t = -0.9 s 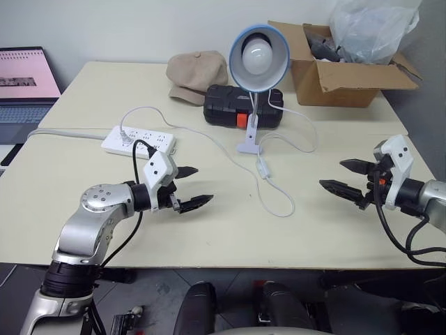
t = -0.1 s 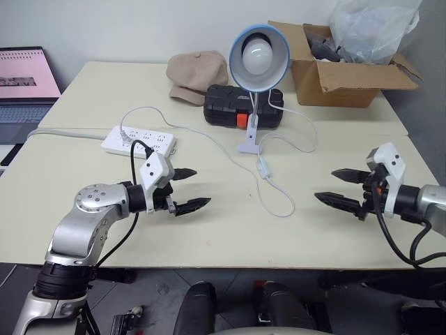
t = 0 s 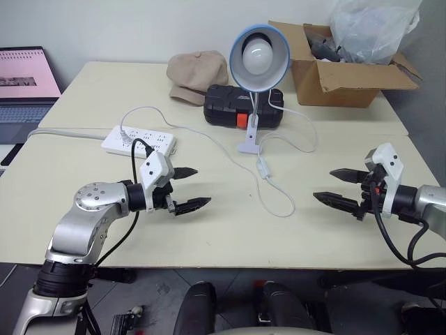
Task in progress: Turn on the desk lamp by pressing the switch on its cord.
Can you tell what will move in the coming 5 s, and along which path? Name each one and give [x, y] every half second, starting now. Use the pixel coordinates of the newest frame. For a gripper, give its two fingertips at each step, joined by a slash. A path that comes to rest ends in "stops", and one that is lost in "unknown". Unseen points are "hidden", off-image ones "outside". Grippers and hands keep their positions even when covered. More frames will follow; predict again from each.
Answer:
white inline cord switch: [263, 168] [263, 168] [263, 168] [263, 168] [263, 168] [264, 163] [267, 151] [266, 142] [266, 149] stops
left gripper: [199, 171]/[212, 198] [202, 173]/[214, 202] [206, 175]/[216, 205] [210, 178]/[220, 209] [210, 181]/[221, 211] [212, 175]/[223, 205] [216, 158]/[230, 186] [242, 147]/[254, 170] [259, 146]/[270, 162] [263, 148]/[275, 160] [269, 154]/[278, 160]
right gripper: [329, 172]/[312, 194] [303, 162]/[294, 175] [277, 151]/[275, 156] [257, 154]/[255, 157] [249, 156]/[248, 160] [253, 150]/[252, 153] [258, 136]/[257, 138] [258, 124]/[256, 126] [255, 128]/[252, 131] [252, 131]/[249, 134] [249, 132]/[246, 135]

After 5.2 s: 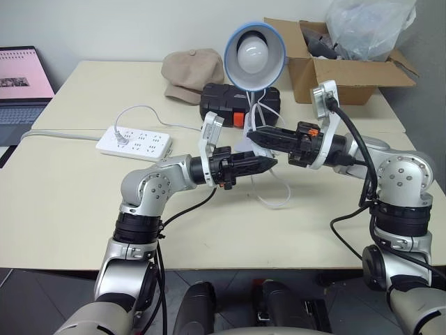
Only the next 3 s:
white inline cord switch: [263, 150] [262, 151] [260, 153] [264, 159] [267, 168] [263, 172] [255, 173]
left gripper: [272, 158]/[278, 161] [273, 159]/[278, 161] [266, 160]/[276, 168] [227, 156]/[237, 181] [216, 167]/[225, 199] [213, 172]/[222, 205] [205, 171]/[215, 202]
right gripper: [249, 131]/[246, 135] [249, 131]/[246, 135] [247, 133]/[244, 137] [253, 140]/[250, 143] [258, 152]/[256, 154] [267, 158]/[264, 166] [291, 158]/[283, 182]

